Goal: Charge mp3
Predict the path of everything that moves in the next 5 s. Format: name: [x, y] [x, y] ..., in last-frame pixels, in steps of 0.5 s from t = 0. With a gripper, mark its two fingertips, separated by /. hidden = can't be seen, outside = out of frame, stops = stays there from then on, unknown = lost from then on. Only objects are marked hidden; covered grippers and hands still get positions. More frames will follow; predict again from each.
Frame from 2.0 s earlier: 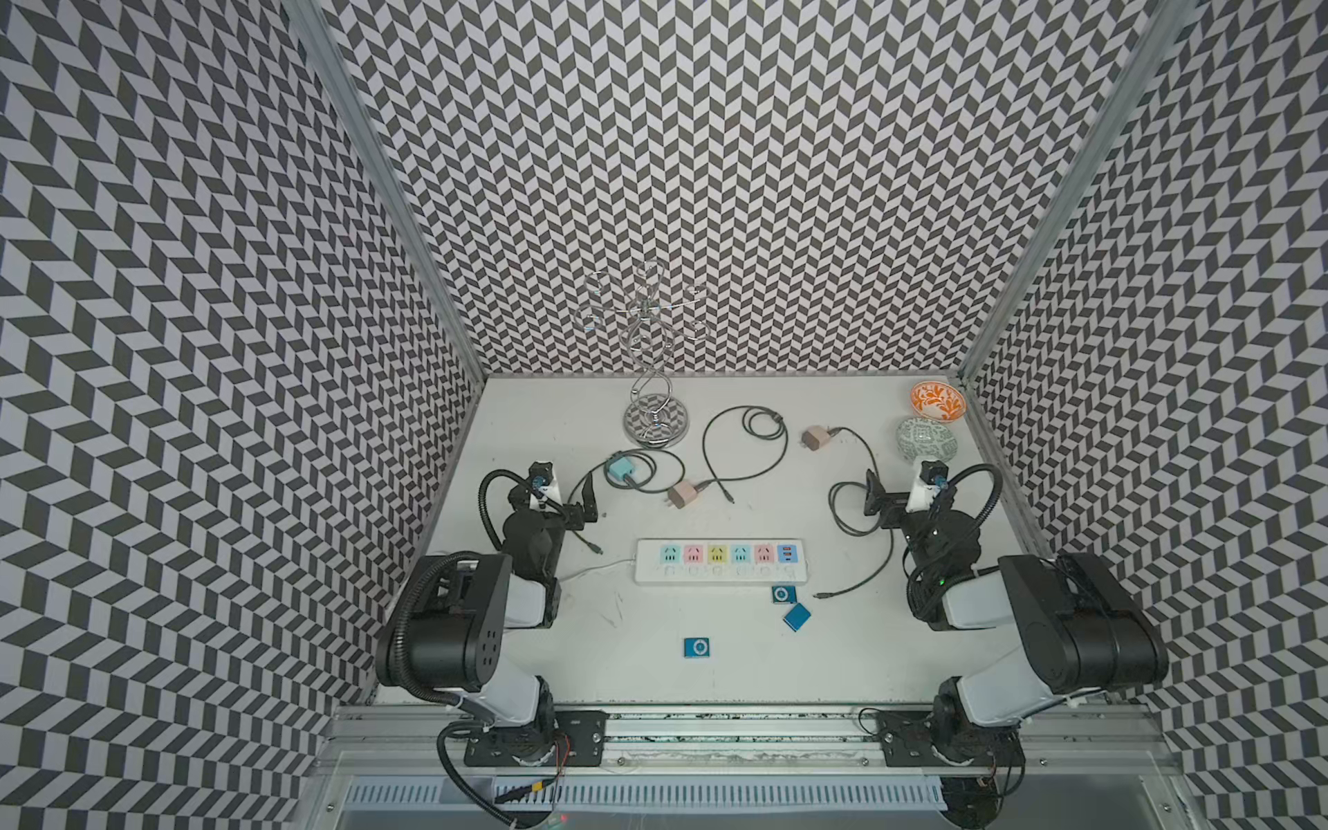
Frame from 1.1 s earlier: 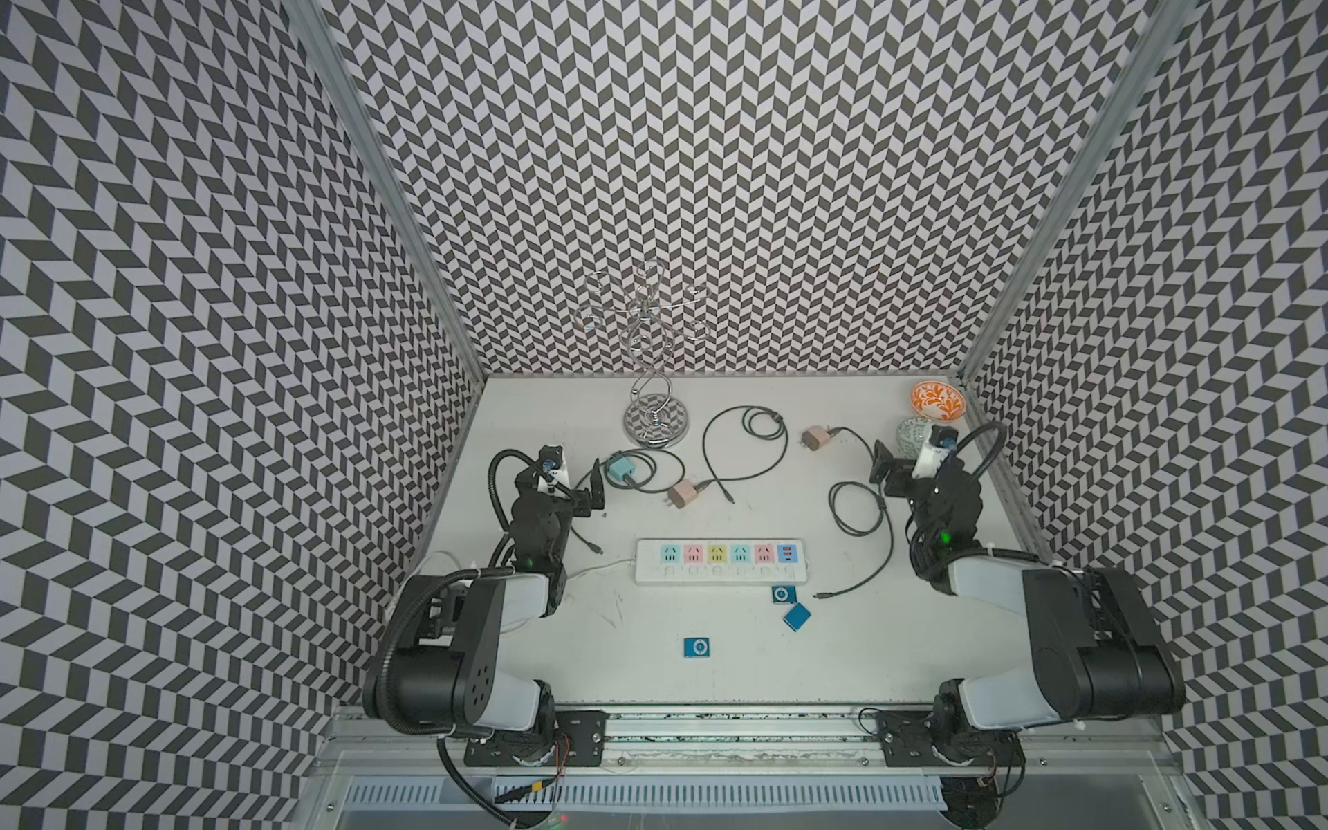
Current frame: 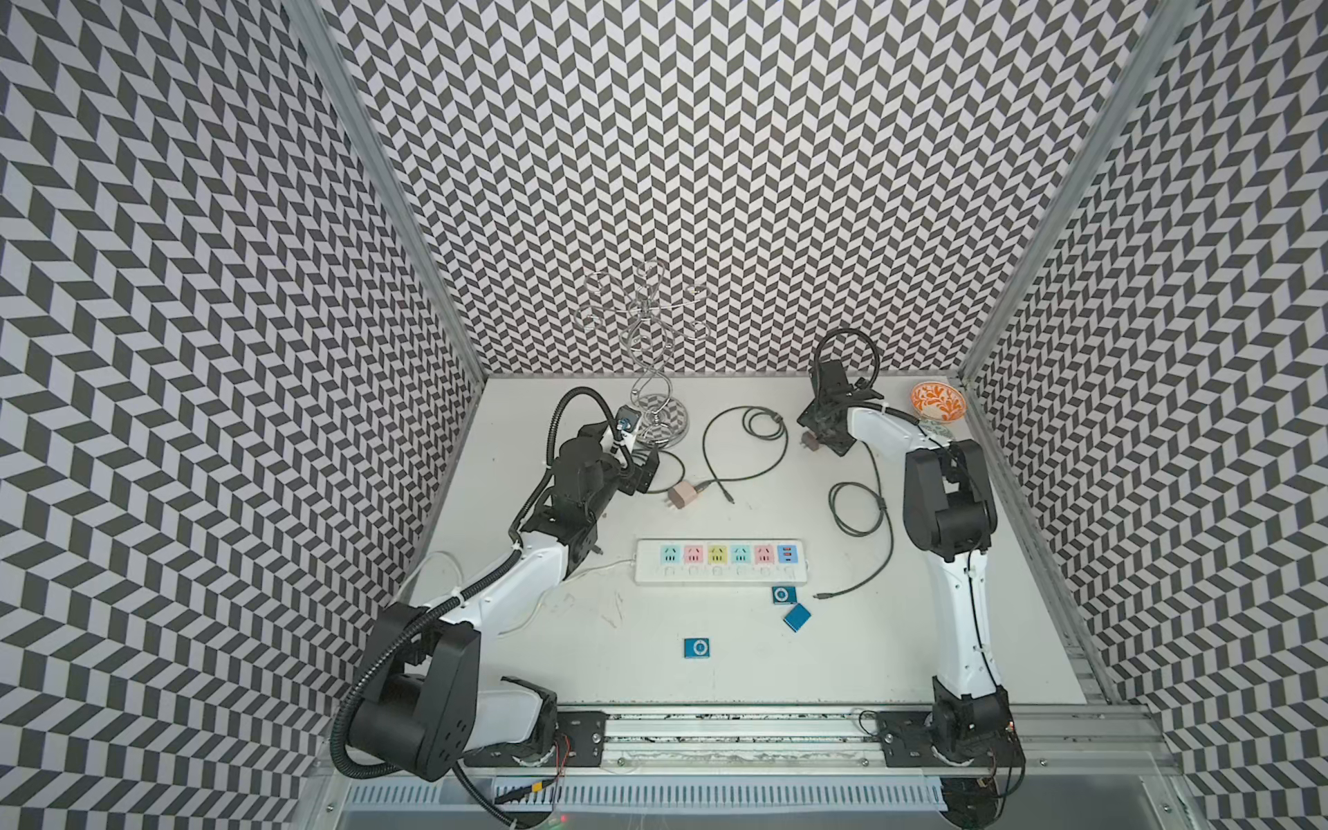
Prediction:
pink charger plug: [813, 440] hidden hidden hidden hidden hidden hidden [803, 438] [795, 441] [791, 447] [784, 458]
dark charging cable: [859, 513] [861, 513] [863, 513] [863, 510] [847, 494] [847, 494] [844, 494] [838, 494] stops
robot's left gripper: [610, 423]/[655, 445] [613, 426]/[656, 450] [619, 419]/[662, 442] [664, 423]/[703, 448] [754, 435]/[789, 463] [786, 425]/[817, 452] [797, 426]/[827, 451] [798, 429]/[824, 449] [808, 437]/[820, 447] [804, 441]/[814, 451] [785, 456]/[794, 468]
robot's right gripper: [811, 419]/[837, 439] [809, 426]/[830, 439] [815, 436]/[831, 444] [825, 427]/[842, 435] [826, 403]/[841, 412] [825, 406]/[840, 415] [810, 410]/[825, 417] [809, 418]/[824, 425] [805, 420]/[819, 426] [798, 420]/[822, 426] [794, 424]/[835, 423]

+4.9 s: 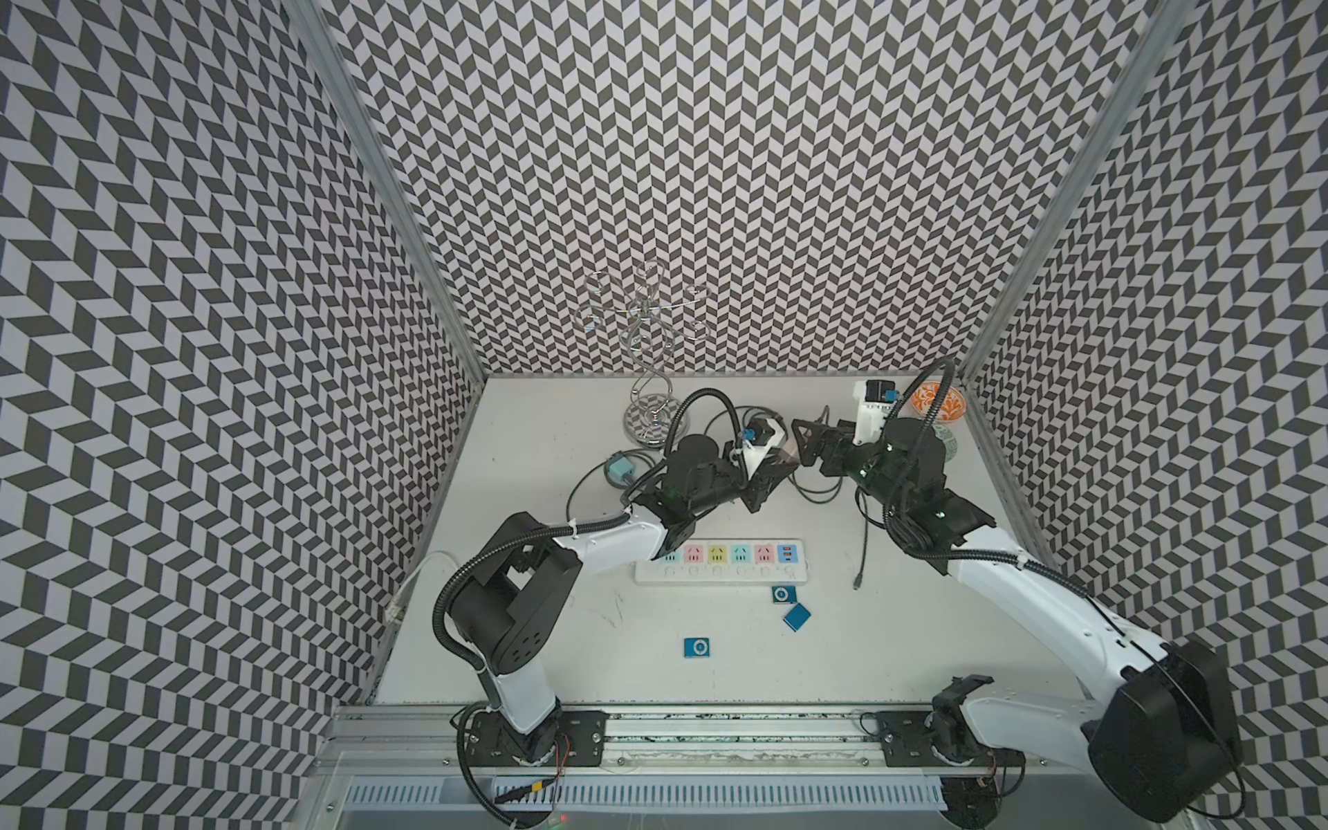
pink charger plug: [784, 456] [782, 465] [784, 469] [795, 467] [811, 469] [800, 501] [791, 527] hidden hidden hidden hidden
robot's left gripper: [787, 452]/[797, 465] [777, 463]/[786, 477] [779, 466]/[788, 480] [780, 466]/[788, 481] [760, 439]/[790, 479] [653, 415]/[697, 429] [607, 440]/[650, 443] [608, 453]/[652, 459] stops
robot's right gripper: [794, 423]/[835, 422] [788, 448]/[823, 441] [782, 463]/[805, 455] [783, 463]/[795, 458] [801, 463]/[817, 462] [813, 486]/[831, 488] [778, 526]/[797, 527] [760, 541]/[778, 541] stops

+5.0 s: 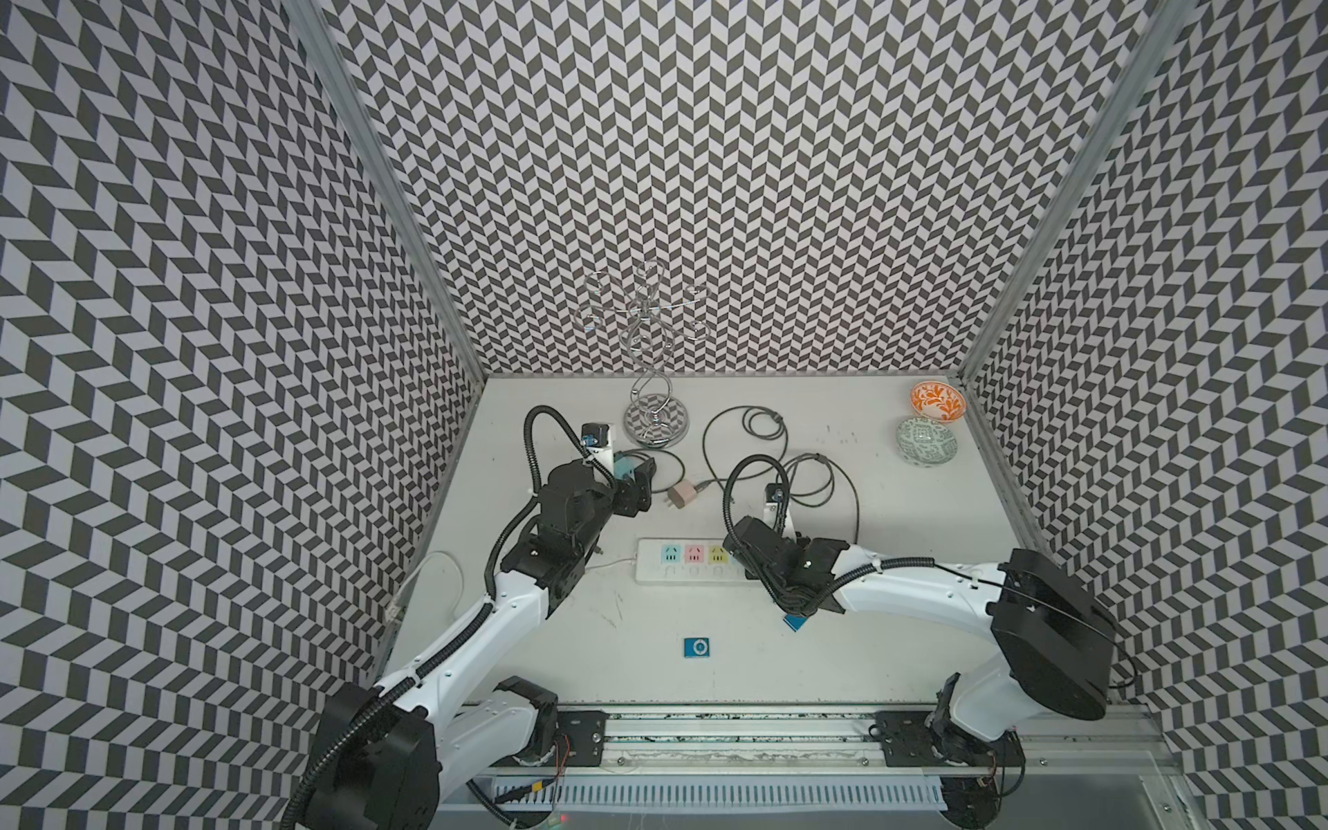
robot's left gripper: [606, 455]/[650, 461] [606, 455]/[650, 460] [606, 453]/[650, 457] [597, 441]/[642, 444] [611, 422]/[656, 427] [648, 371]/[691, 386] [667, 369]/[706, 389] [665, 388]/[704, 408] [662, 392]/[702, 412] stops
robot's right gripper: [757, 541]/[777, 540] [757, 545]/[778, 546] [760, 563]/[781, 564] [760, 566]/[781, 568] [745, 546]/[784, 543] [786, 496]/[829, 489] [786, 585]/[816, 577] [792, 621]/[813, 616] [773, 612]/[799, 604] [775, 635]/[808, 622] [775, 642]/[807, 629]

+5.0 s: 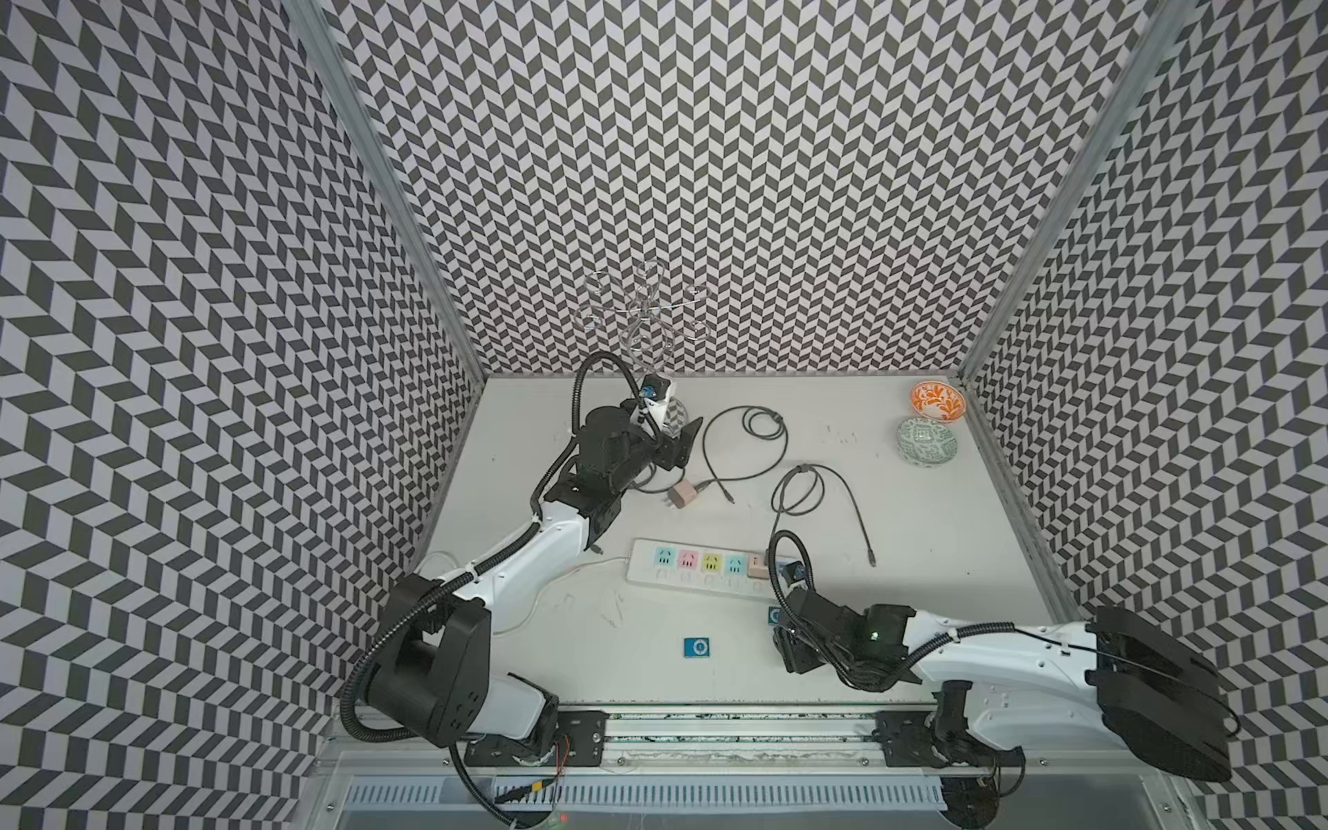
robot's left gripper: [661, 399]/[701, 420] [661, 402]/[700, 422] [661, 403]/[700, 423] [661, 402]/[700, 423] [661, 401]/[700, 422] [657, 399]/[696, 420] [655, 398]/[694, 419] [657, 400]/[696, 420] [672, 389]/[710, 413] [732, 390]/[762, 423] [724, 402]/[753, 434]
robot's right gripper: [776, 642]/[808, 629] [784, 638]/[810, 628] [787, 637]/[814, 629] [807, 619]/[841, 616] [829, 559]/[864, 564] [858, 534]/[887, 541] [860, 549]/[878, 552] [861, 550]/[868, 551] [857, 532]/[857, 532] [848, 486]/[848, 486] [854, 510]/[874, 509]

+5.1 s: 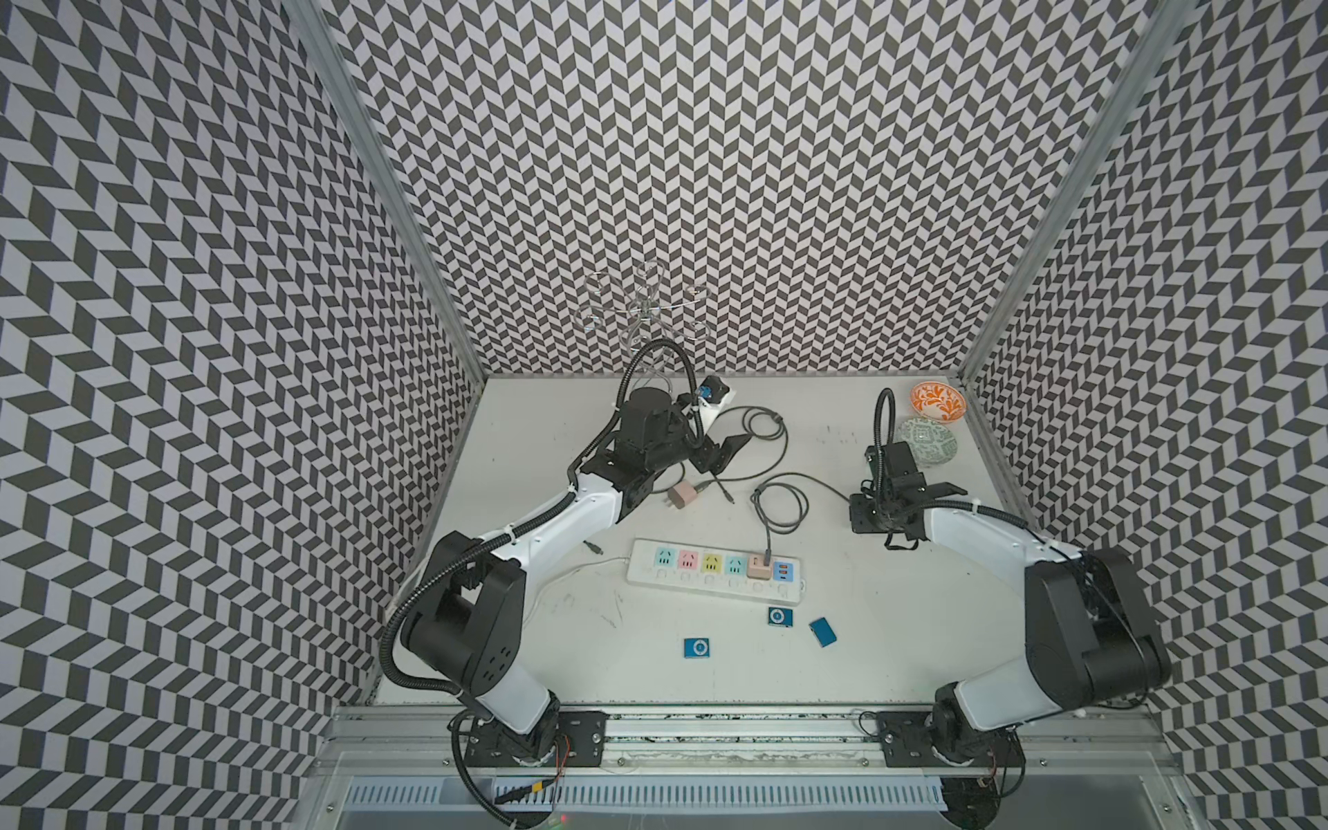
dark charging cable: [793, 504] [793, 504] [793, 504] [793, 503] [773, 500] [758, 499] [753, 500] [751, 500] [749, 504] [736, 500] [733, 498]
robot's left gripper: [719, 403]/[748, 435] [702, 398]/[733, 428] [701, 397]/[732, 428] [702, 399]/[733, 429] [716, 386]/[745, 416] [739, 415]/[754, 451] [768, 424]/[771, 462] [775, 445]/[776, 469] [776, 453]/[776, 456] [754, 433]/[755, 436] [755, 434]/[756, 437]
robot's right gripper: [855, 514]/[875, 513] [859, 516]/[877, 514] [860, 514]/[868, 513] [858, 517]/[861, 516] [816, 492]/[818, 491] [806, 483]/[808, 481] [797, 476]/[799, 475] [789, 471]/[791, 470] [786, 467]/[795, 460] stops

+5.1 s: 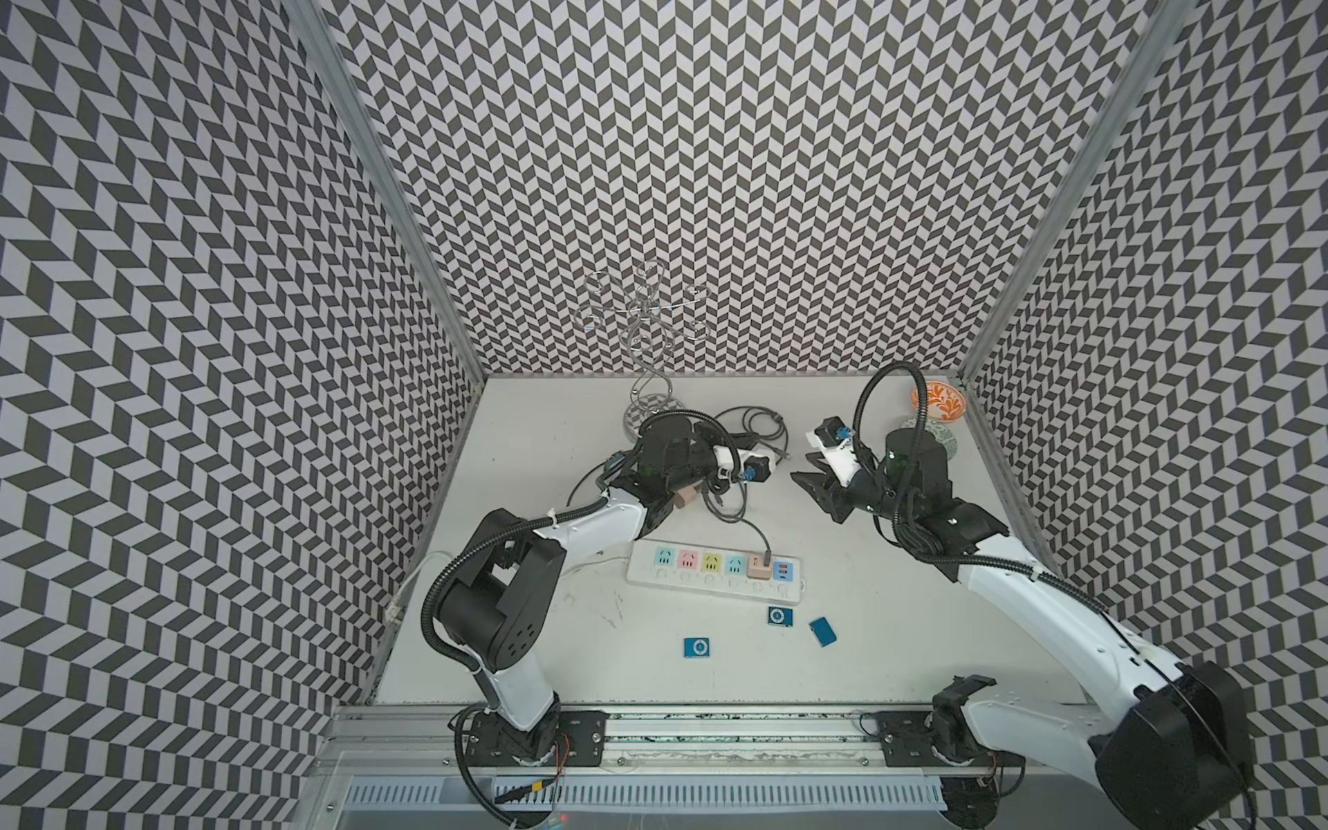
robot's left gripper: [756, 434]/[756, 436] [758, 434]/[758, 437] [763, 433]/[763, 436] [761, 432]/[761, 435] [763, 435]/[763, 437] [763, 434]/[763, 436] [758, 427]/[762, 452] [738, 398]/[748, 423] [755, 409]/[762, 433] [766, 426]/[771, 449] [773, 436]/[777, 456]
robot's right gripper: [791, 475]/[804, 459] [790, 477]/[801, 461] [780, 473]/[789, 462] [785, 467]/[792, 460] [785, 464]/[792, 457] [788, 459]/[789, 458] [793, 457]/[794, 456] [789, 447]/[790, 446] stops

